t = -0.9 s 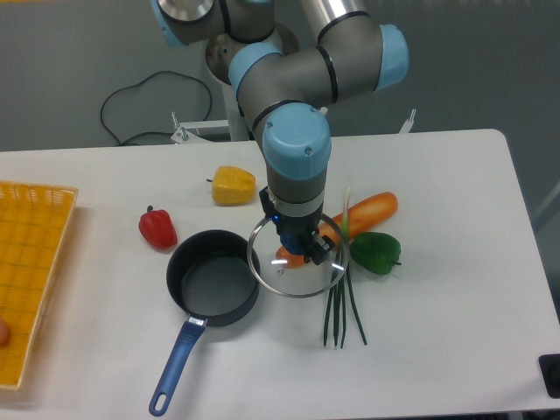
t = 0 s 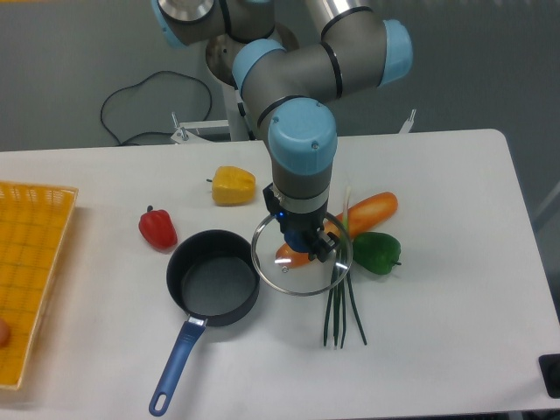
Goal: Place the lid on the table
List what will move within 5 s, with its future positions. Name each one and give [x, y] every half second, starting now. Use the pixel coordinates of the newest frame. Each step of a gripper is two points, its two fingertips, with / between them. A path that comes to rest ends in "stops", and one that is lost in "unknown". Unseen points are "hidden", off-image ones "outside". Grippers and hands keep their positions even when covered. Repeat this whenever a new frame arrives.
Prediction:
glass lid with blue knob: [302, 253] [325, 251] [379, 249] [423, 249] [444, 241] [448, 243] [450, 244] [449, 248] [447, 251] [444, 252] [443, 254]
gripper: [310, 252]/[291, 234] [333, 251]/[313, 233] [389, 249]/[370, 231] [433, 249]/[414, 232] [456, 243]/[438, 225] [457, 245]/[439, 228] [460, 246]/[442, 229] [459, 250]/[442, 233] [457, 253]/[440, 236] [454, 256]/[436, 237] [457, 259]/[433, 234]

